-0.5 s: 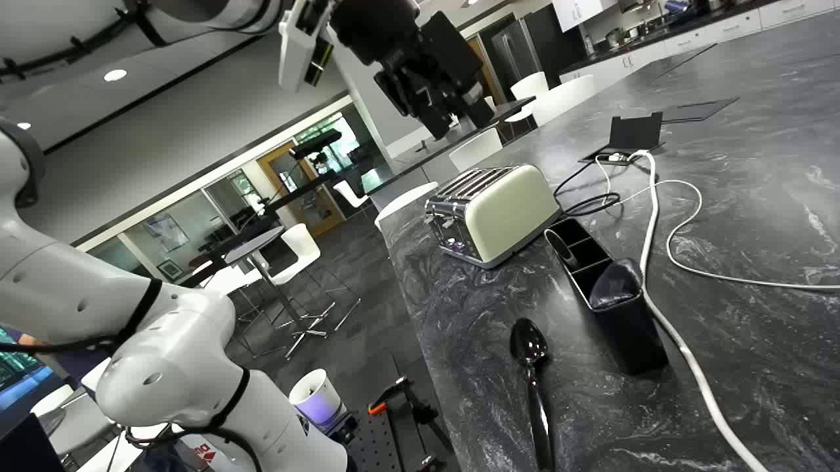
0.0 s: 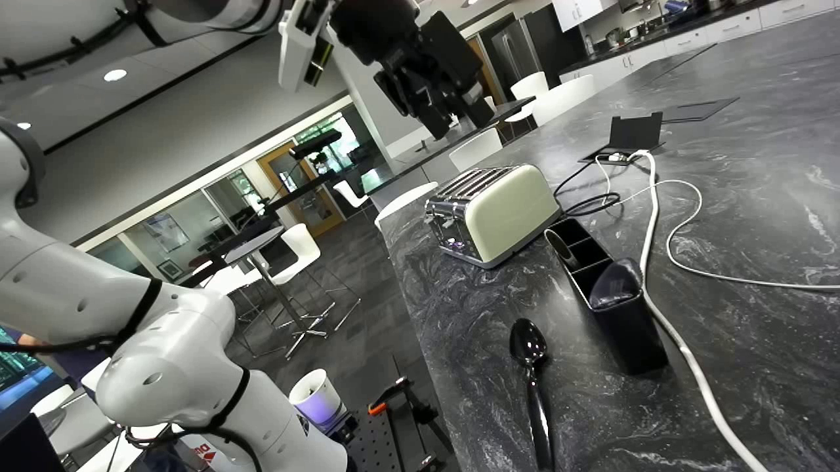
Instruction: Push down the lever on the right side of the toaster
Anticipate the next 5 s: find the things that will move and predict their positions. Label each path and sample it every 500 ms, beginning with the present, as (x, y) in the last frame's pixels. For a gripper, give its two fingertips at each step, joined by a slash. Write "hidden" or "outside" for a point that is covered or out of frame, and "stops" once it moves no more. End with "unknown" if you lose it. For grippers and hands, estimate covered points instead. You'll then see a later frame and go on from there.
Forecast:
gripper: (489, 119)/(448, 133) (481, 130)/(443, 143) (460, 165)/(434, 171) (439, 186)/(418, 190) (433, 196)/(412, 200) (434, 202)/(420, 204) (436, 207)/(434, 207) (444, 210)/(444, 210) (447, 218)/(447, 218) (449, 224)/(449, 224) (455, 232)/(455, 232)

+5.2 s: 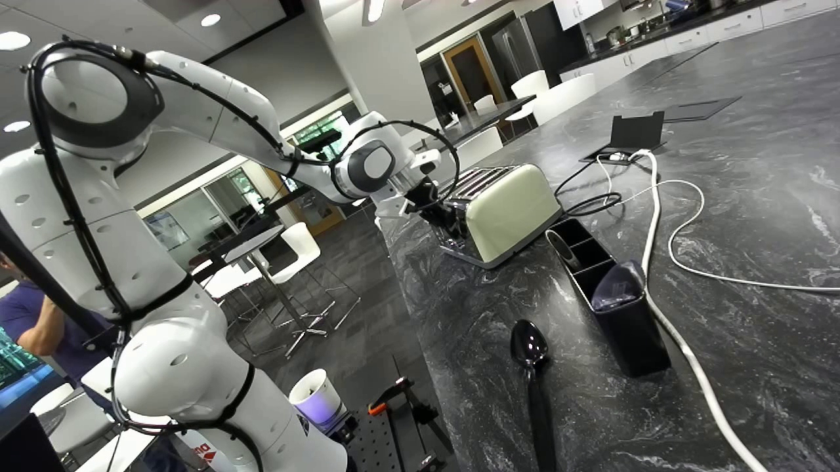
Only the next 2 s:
gripper: (456, 235)/(456, 235) (458, 239)/(458, 239) (458, 239)/(458, 239) (445, 207)/(444, 207) (414, 172)/(414, 172)

